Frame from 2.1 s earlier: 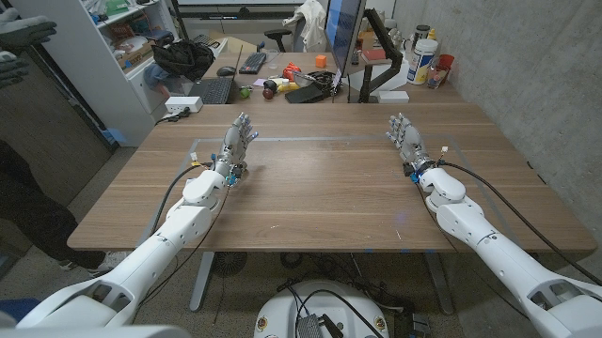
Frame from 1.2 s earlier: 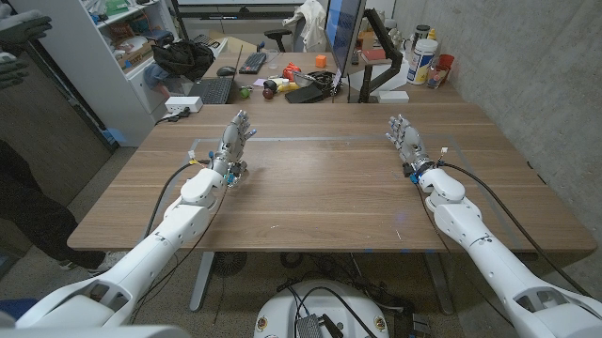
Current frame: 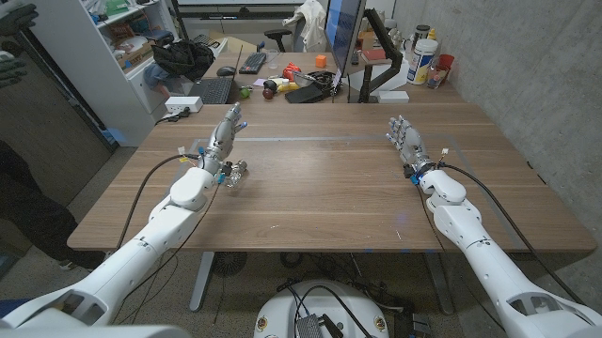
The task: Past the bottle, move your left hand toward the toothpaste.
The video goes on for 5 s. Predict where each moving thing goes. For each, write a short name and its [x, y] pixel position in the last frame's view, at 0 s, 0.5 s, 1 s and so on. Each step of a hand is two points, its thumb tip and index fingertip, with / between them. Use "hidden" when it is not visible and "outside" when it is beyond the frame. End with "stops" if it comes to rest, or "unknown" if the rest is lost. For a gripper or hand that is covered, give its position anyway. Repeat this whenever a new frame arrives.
left robot hand: [246, 124]/[239, 104] [242, 120]/[235, 100] [238, 116]/[232, 96] [235, 112]/[229, 91] [234, 108]/[229, 87] [231, 103]/[228, 84] [227, 97]/[225, 82] [224, 94]/[221, 82] [221, 95]/[217, 82] stops

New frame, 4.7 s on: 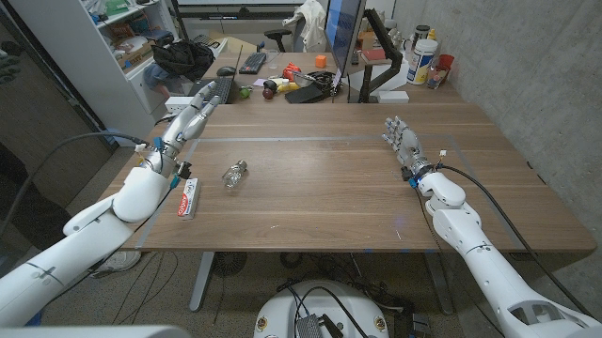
left robot hand: [218, 98]/[214, 83] [217, 100]/[213, 84] [216, 102]/[211, 86] [214, 106]/[208, 88] [209, 110]/[204, 91] [207, 112]/[201, 94] [206, 117]/[200, 99] [206, 121]/[201, 103] [206, 124]/[201, 107] [207, 127]/[202, 110] [206, 130]/[202, 114]

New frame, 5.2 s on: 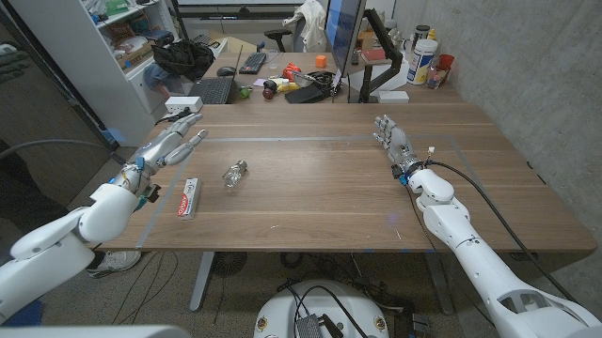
left robot hand: [206, 131]/[201, 115] [206, 135]/[201, 119] [206, 138]/[201, 122] [207, 141]/[202, 126] [207, 145]/[202, 130] [207, 148]/[202, 133] [207, 151]/[203, 137] [207, 155]/[203, 140] [207, 158]/[203, 143] [207, 160]/[203, 146] [207, 164]/[203, 149]

